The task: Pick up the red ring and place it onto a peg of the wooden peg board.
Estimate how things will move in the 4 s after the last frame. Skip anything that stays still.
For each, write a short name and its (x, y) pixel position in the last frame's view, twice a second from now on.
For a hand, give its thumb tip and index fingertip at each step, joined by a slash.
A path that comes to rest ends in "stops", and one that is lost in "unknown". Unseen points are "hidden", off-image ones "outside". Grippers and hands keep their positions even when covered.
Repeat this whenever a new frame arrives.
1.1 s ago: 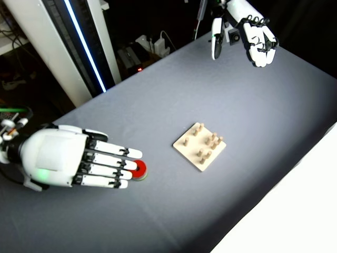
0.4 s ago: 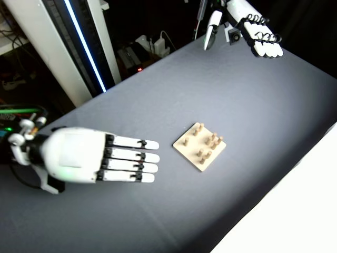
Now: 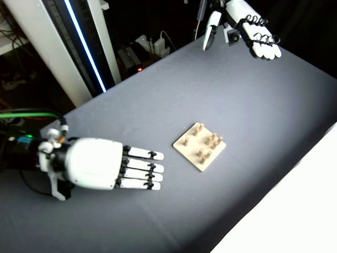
left robot hand: (128, 157)/(163, 157) (132, 164)/(156, 167) (133, 166)/(150, 170) (149, 157)/(166, 158) (168, 146)/(183, 144) (185, 136)/(201, 131) (190, 130)/(210, 119) (180, 120)/(206, 106) (137, 100)/(172, 88)
right robot hand: (204, 51)/(259, 57) (204, 50)/(259, 57) (205, 51)/(256, 59) (205, 52)/(255, 60) (205, 54)/(254, 61) (205, 55)/(254, 62) (205, 56)/(253, 63) (206, 52)/(260, 55) (208, 38)/(283, 29)

